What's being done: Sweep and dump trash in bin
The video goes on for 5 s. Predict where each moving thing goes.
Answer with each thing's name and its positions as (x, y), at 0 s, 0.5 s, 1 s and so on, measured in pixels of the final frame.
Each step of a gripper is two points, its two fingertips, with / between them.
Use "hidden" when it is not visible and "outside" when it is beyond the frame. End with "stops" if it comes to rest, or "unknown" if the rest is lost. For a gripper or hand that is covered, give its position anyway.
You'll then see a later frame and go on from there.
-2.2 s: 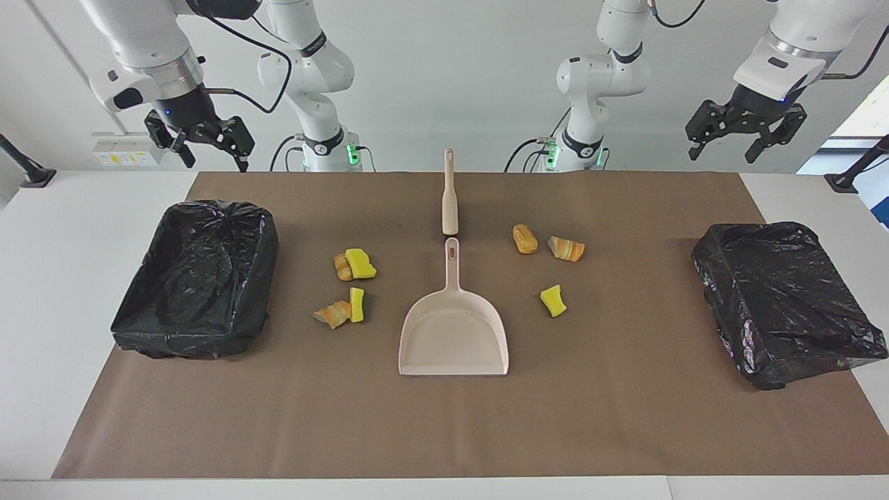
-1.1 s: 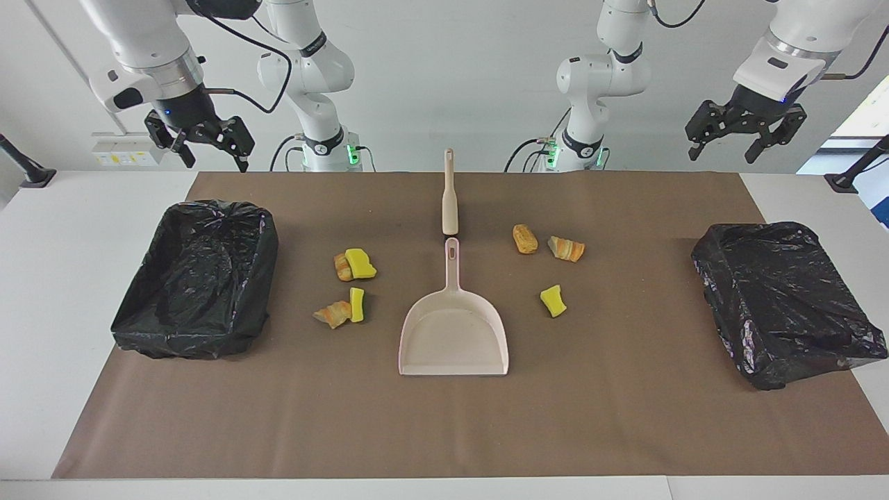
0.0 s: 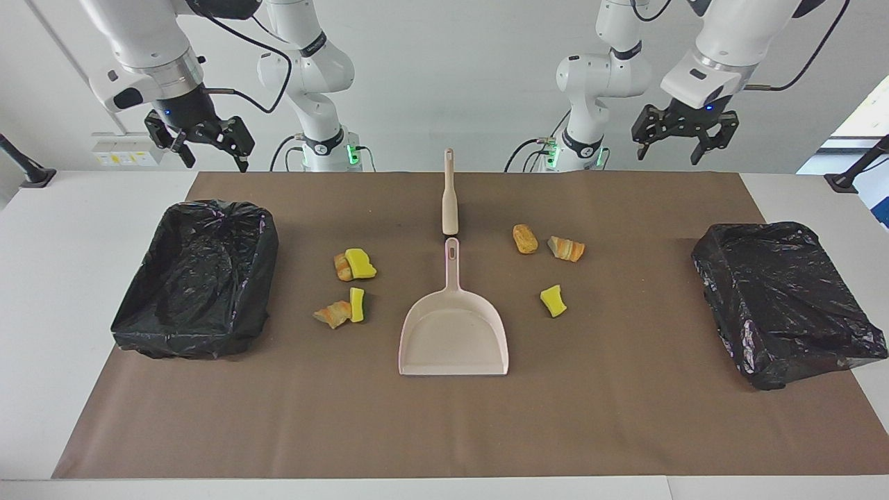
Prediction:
beige hand brush: (450, 196) (450, 196) (450, 196) (450, 196) (450, 197) (450, 201) (485, 203) (529, 229) (560, 252) (565, 279) (559, 298)
brown bread roll: (525, 239) (525, 239) (525, 239) (525, 239) (525, 239) (525, 239) (525, 239) (552, 249) (574, 258) stops
striped croissant: (567, 249) (567, 249) (567, 249) (567, 249) (567, 249) (567, 249) (567, 249) (582, 253) (594, 257) stops
robot's left gripper: (640, 157)/(690, 161) (533, 167)/(575, 171) (474, 164)/(509, 168) (441, 162)/(473, 167) (433, 167)/(463, 171) (447, 173)/(457, 174) (478, 165)/(488, 164) (514, 187)/(523, 185) (545, 215)/(556, 213) (555, 239)/(566, 238) (531, 273)/(540, 271)
robot's right gripper: (194, 165)/(243, 169) (194, 165)/(243, 169) (194, 165)/(243, 169) (194, 165)/(243, 169) (193, 165)/(243, 169) (207, 187)/(258, 188) (307, 232)/(352, 236) (379, 263)/(420, 267) (423, 262)/(462, 263) (427, 264)/(464, 265) (430, 265)/(458, 265)

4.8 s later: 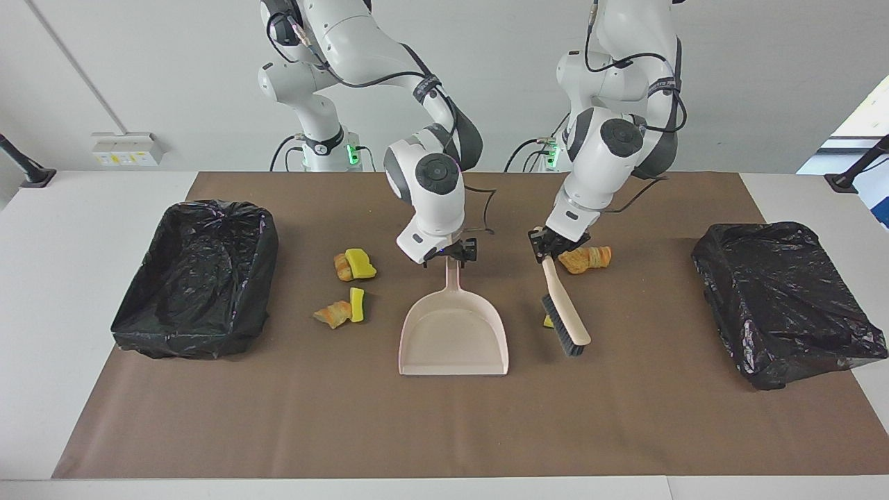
beige hand brush: (563, 300) (555, 295) (550, 265) (583, 235) (606, 232) (586, 242) (566, 246) (597, 230) (624, 222) (600, 242) (537, 251)
pink dustpan: (453, 324) (450, 325) (436, 324) (429, 305) (429, 290) (431, 286) (438, 285) (438, 284) (457, 266) stops
brown bread roll: (574, 260) (574, 260) (574, 259) (573, 258) (572, 258) (571, 258) (572, 258) (572, 258) (572, 258) (556, 258) (496, 246)
striped croissant: (594, 257) (594, 257) (594, 257) (594, 257) (592, 257) (589, 257) (594, 257) (594, 257) (594, 257) (578, 258) (515, 254)
yellow sponge piece: (556, 318) (560, 303) (567, 279) (585, 262) (597, 255) (600, 251) (532, 265) (518, 261) (518, 261) (515, 261) (474, 260)
robot's left gripper: (539, 261)/(549, 260) (527, 272)/(535, 270) (525, 230)/(533, 225) (548, 195)/(557, 190) (586, 197)/(595, 192) (561, 206)/(570, 203) (542, 206)/(551, 204) (577, 189)/(586, 187) (602, 185)/(611, 182) (579, 212)/(589, 210) (528, 215)/(537, 216)
robot's right gripper: (427, 265)/(461, 265) (438, 265)/(451, 265) (412, 268)/(424, 264) (364, 271)/(372, 260) (368, 276)/(372, 264) (369, 275)/(372, 264) (378, 272)/(382, 261) (378, 272)/(382, 261) (401, 259)/(402, 248) stops

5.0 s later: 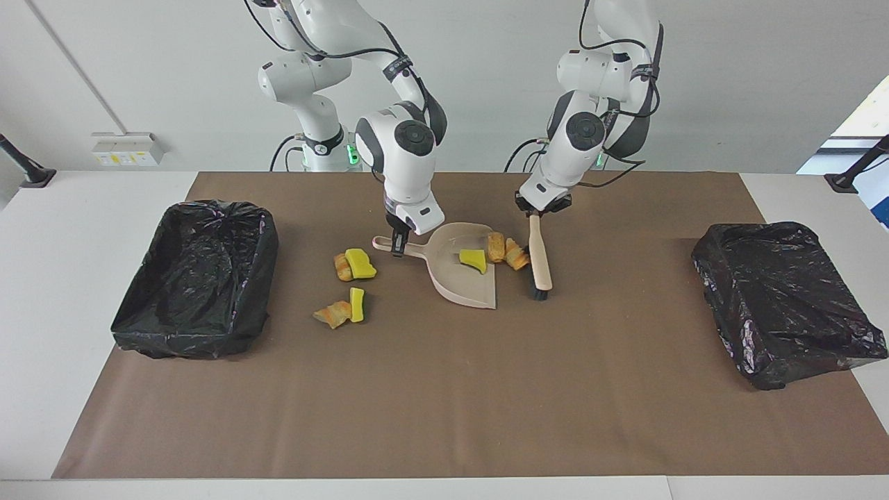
beige hand brush: (538, 251) (496, 241) (492, 231) (501, 210) (494, 193) (479, 185) (473, 188) stops
pink dustpan: (454, 261) (454, 261) (454, 261) (447, 268) (414, 266) (343, 261) (228, 252) (147, 242) (129, 244) (122, 244) (143, 248)
brown bread roll: (496, 246) (451, 251) (446, 256) (439, 260) (404, 255) (330, 249) (220, 241) (138, 229) (151, 240) (180, 255) hidden
striped croissant: (515, 254) (477, 240) (469, 245) (469, 247) (440, 244) (375, 240) (266, 231) (186, 221) (191, 235) (202, 242) hidden
yellow sponge piece: (474, 260) (451, 270) (453, 275) (445, 279) (405, 277) (323, 272) (209, 263) (130, 250) (145, 261) (173, 275) hidden
robot's left gripper: (528, 216)/(538, 216) (491, 202)/(500, 204) (486, 191)/(496, 193) (491, 170)/(500, 170) (482, 155)/(491, 154) (467, 153)/(476, 152) (463, 157)/(472, 156) (460, 160)/(471, 159) (460, 171)/(496, 169) (532, 170)/(575, 173) (613, 151)/(663, 154)
robot's right gripper: (398, 255)/(400, 245) (398, 255)/(400, 245) (398, 255)/(400, 245) (391, 255)/(393, 245) (354, 246)/(359, 235) (266, 229)/(275, 218) (145, 222)/(157, 210) (55, 208)/(67, 197) (34, 218)/(43, 205) (32, 221)/(39, 208) (15, 209)/(22, 196)

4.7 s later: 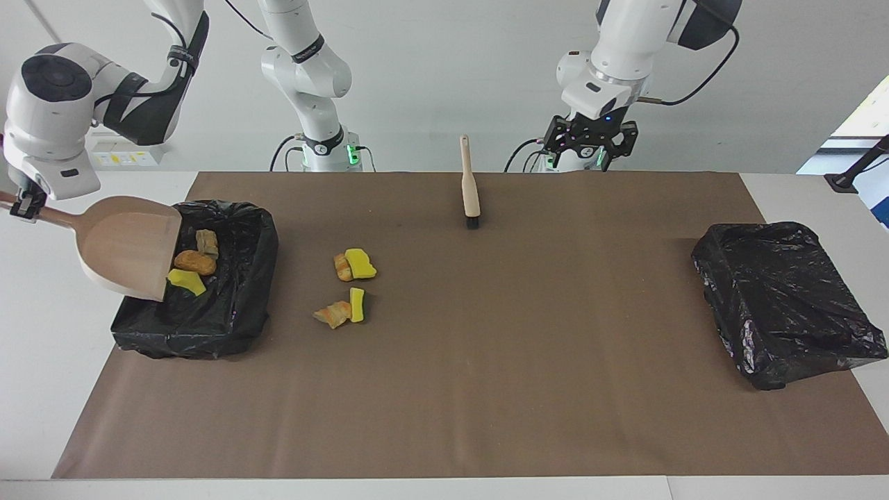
pink dustpan: (121, 243) (156, 251) (192, 259) (265, 281) (388, 321) (474, 328) (487, 329) stops
robot's left gripper: (563, 164)/(608, 167) (639, 150)/(690, 154) (662, 151)/(713, 155) (664, 150)/(715, 153) (671, 150)/(721, 152) (672, 150)/(723, 152) (672, 150)/(723, 152) (672, 150)/(723, 152) (672, 150)/(723, 152) (672, 150)/(723, 152) (651, 148)/(702, 151)
robot's right gripper: (28, 219)/(35, 206) (3, 193)/(11, 180) (56, 175)/(72, 166) (219, 211)/(237, 207) (373, 252)/(388, 251) (467, 265)/(480, 266) (479, 269)/(492, 270) (481, 267)/(494, 267) (458, 269)/(495, 271) (451, 197)/(491, 200) (447, 147)/(481, 148)

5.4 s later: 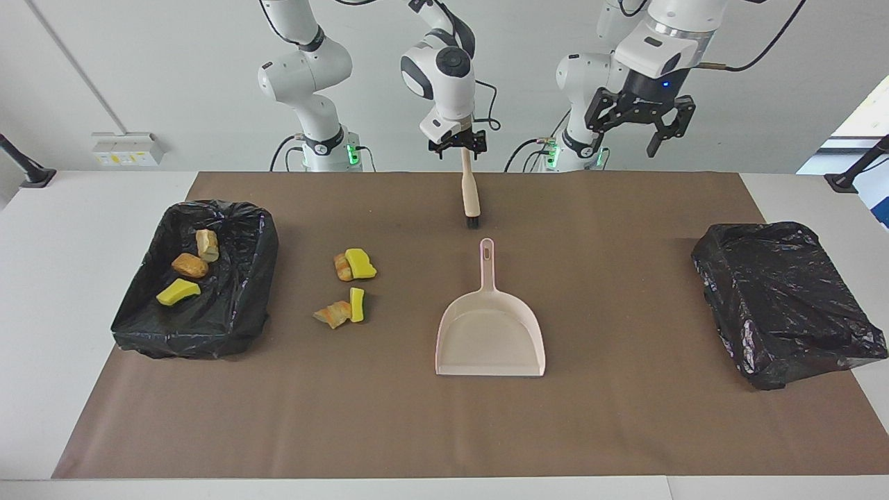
beige hand brush: (469, 186) (469, 186) (469, 186) (465, 186) (441, 188) (388, 205) (331, 253) (328, 279) (373, 269) (424, 250) (383, 234)
pink dustpan: (489, 325) (489, 325) (489, 325) (489, 325) (489, 326) (493, 329) (501, 320) (478, 296) (470, 279) (478, 272) (476, 270)
small golden pastry: (343, 267) (343, 267) (343, 267) (343, 267) (343, 267) (343, 267) (343, 267) (343, 267) (350, 263) (363, 258) (363, 258)
yellow sponge piece: (360, 262) (360, 262) (360, 262) (360, 262) (360, 262) (360, 262) (360, 262) (360, 262) (374, 258) (397, 252) (405, 260)
striped croissant: (333, 314) (333, 314) (333, 314) (333, 314) (333, 314) (333, 314) (334, 314) (339, 313) (377, 300) (436, 280) (452, 278)
yellow sponge piece: (357, 304) (357, 304) (357, 304) (357, 304) (357, 304) (357, 304) (357, 304) (361, 303) (399, 289) (457, 267) (475, 259)
robot's left gripper: (599, 149)/(650, 153) (510, 212)/(555, 217) (472, 262)/(511, 268) (473, 271)/(511, 276) (478, 283)/(500, 287) (494, 289)/(507, 292) (535, 283)/(545, 292) (510, 269)/(516, 279) (504, 248)/(510, 257) (511, 249)/(516, 259) (513, 249)/(517, 258)
robot's right gripper: (443, 157)/(474, 157) (450, 161)/(480, 161) (452, 160)/(480, 160) (464, 161)/(472, 160) (438, 152)/(447, 153) (387, 168)/(397, 170) (313, 216)/(323, 216) (310, 243)/(320, 243) (355, 231)/(365, 230) (419, 211)/(428, 209) (370, 193)/(380, 191)

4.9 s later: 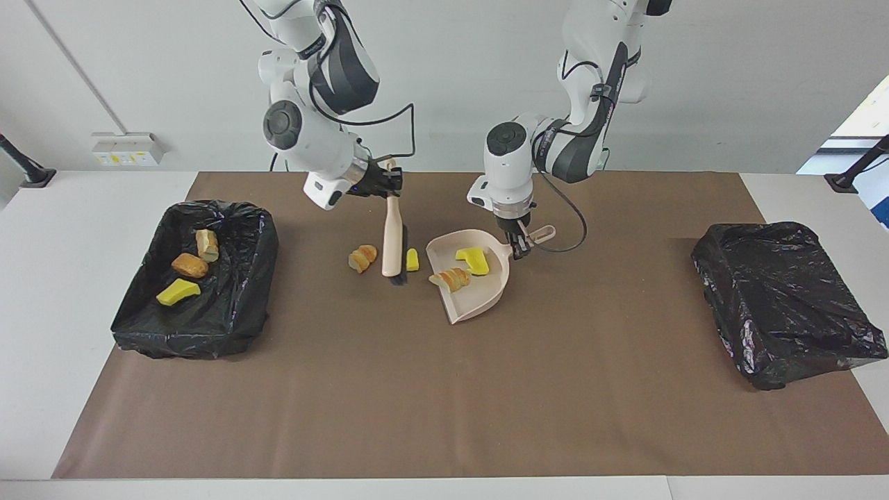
beige hand brush: (393, 233) (328, 236) (350, 241) (397, 234) (447, 211) (457, 212) (412, 209) (410, 204) (428, 204) (442, 207) (443, 210)
pink dustpan: (475, 271) (483, 267) (488, 261) (491, 257) (495, 256) (496, 258) (503, 259) (540, 265) (650, 263) (775, 254) (836, 256)
small golden pastry: (363, 258) (363, 258) (369, 258) (410, 250) (467, 241) (476, 244) (483, 245) (514, 250) (613, 248) (731, 238) (797, 239)
yellow sponge piece: (406, 260) (403, 261) (403, 261) (423, 260) (465, 260) (478, 270) (481, 269) (517, 275) (632, 275) (764, 264) (824, 264)
striped croissant: (451, 279) (458, 273) (462, 266) (468, 262) (491, 267) (498, 275) (508, 276) (547, 285) (668, 285) (804, 275) (870, 275)
yellow sponge piece: (474, 260) (482, 256) (486, 249) (490, 245) (498, 241) (502, 247) (510, 249) (547, 255) (654, 249) (777, 237) (850, 240)
robot's left gripper: (512, 249)/(517, 258) (522, 248)/(526, 257) (527, 240)/(530, 249) (530, 236)/(533, 246) (531, 237)/(534, 246) (534, 245)/(536, 254) (540, 248)/(542, 258) (578, 256)/(580, 267) (692, 243)/(701, 254) (826, 227)/(840, 238) outside
robot's right gripper: (389, 196)/(398, 194) (320, 195)/(331, 195) (342, 202)/(351, 202) (399, 200)/(408, 200) (448, 179)/(456, 177) (459, 175)/(467, 172) (403, 172)/(412, 171) (397, 169)/(406, 168) (422, 168)/(431, 168) (440, 172)/(449, 172) (440, 176)/(449, 176)

